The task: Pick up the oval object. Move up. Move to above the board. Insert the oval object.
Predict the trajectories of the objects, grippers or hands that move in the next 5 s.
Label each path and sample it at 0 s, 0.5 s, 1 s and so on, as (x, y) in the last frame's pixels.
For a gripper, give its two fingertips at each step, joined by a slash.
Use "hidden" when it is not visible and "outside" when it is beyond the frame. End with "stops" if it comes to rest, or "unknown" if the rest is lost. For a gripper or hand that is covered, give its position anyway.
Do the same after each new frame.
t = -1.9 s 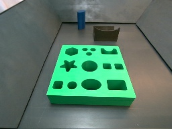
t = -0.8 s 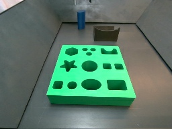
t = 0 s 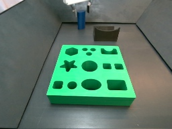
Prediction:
blue oval peg: (81, 20) (81, 20) (82, 20) (82, 20) (82, 18) (82, 12) (81, 4) (81, 0) hidden hidden hidden
gripper: (88, 13)/(77, 17) (87, 15)/(76, 18) (84, 18)/(80, 20) (85, 19)/(80, 20) (86, 18)/(81, 20) (85, 10)/(80, 11) (85, 1)/(79, 3) outside outside outside outside

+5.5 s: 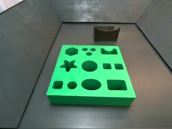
blue oval peg: hidden hidden hidden hidden hidden (89, 8) (88, 28) (89, 49) (94, 64) (92, 70) (82, 75)
green shape-sorting board: (91, 74) (91, 74) (91, 74) (91, 74) (91, 74) (91, 74) (91, 74) (91, 74) (91, 74) (90, 73) (82, 72)
gripper: outside outside outside outside outside outside (99, 28)/(82, 28) (97, 50)/(81, 49) (103, 66)/(88, 65) (103, 71)/(88, 70) (88, 76)/(75, 74)

